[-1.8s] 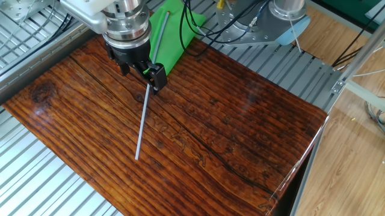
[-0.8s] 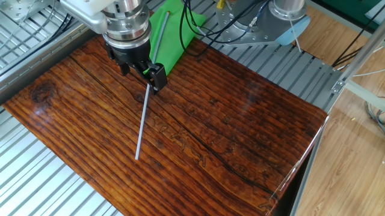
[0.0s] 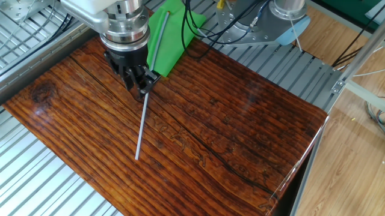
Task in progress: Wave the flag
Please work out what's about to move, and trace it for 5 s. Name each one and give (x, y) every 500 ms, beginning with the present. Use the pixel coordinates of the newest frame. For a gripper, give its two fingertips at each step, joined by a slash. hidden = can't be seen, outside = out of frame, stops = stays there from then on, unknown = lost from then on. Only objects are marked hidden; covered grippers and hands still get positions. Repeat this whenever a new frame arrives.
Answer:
gripper: (136, 91)/(136, 91) (134, 94)/(133, 93) (133, 94)/(133, 94) (133, 94)/(133, 94) (133, 94)/(133, 94) (133, 94)/(133, 94) (133, 94)/(132, 94) (130, 93)/(130, 93) (123, 91)/(122, 91) (130, 101)/(130, 101) (134, 106)/(133, 106)

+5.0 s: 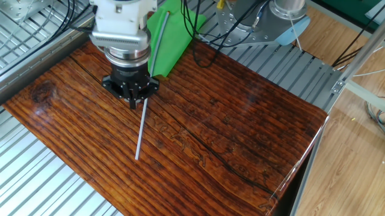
gripper: (134, 106)/(133, 106) (137, 109)/(137, 109) (145, 112)/(144, 112) (141, 108)/(139, 108) (143, 107)/(139, 106) (150, 113)/(142, 111) (148, 122)/(140, 121) (145, 132)/(137, 130) (141, 135)/(132, 133) (141, 135)/(130, 134) (144, 136)/(133, 135)

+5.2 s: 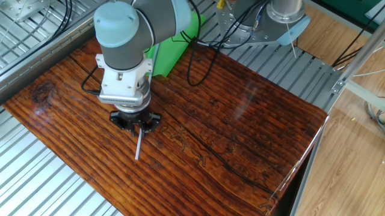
green flag with white pole: (164, 49) (164, 49) (164, 49) (163, 49) (162, 47) (158, 40) (163, 24) (167, 11) (153, 10) (138, 9) (126, 8)
gripper: (144, 136)/(134, 135) (146, 136)/(135, 136) (145, 137)/(138, 137) (142, 137)/(141, 137) (141, 133)/(140, 133) (138, 127)/(137, 127) (138, 110)/(137, 110) (156, 90)/(155, 90) (131, 72)/(130, 72) (95, 67)/(94, 67) (133, 76)/(132, 76)

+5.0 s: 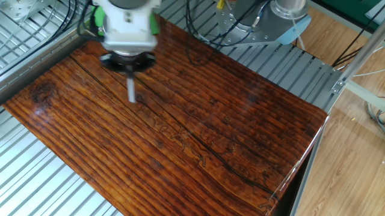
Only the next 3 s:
green flag with white pole: (126, 8) (130, 9) (134, 10) (139, 15) (145, 20) (149, 25) (152, 32)
gripper: (132, 76)/(131, 76) (142, 77)/(142, 77) (120, 70)/(119, 70) (137, 78)/(136, 78) (141, 92)/(141, 91) (137, 105)/(137, 105) (139, 114)/(130, 113)

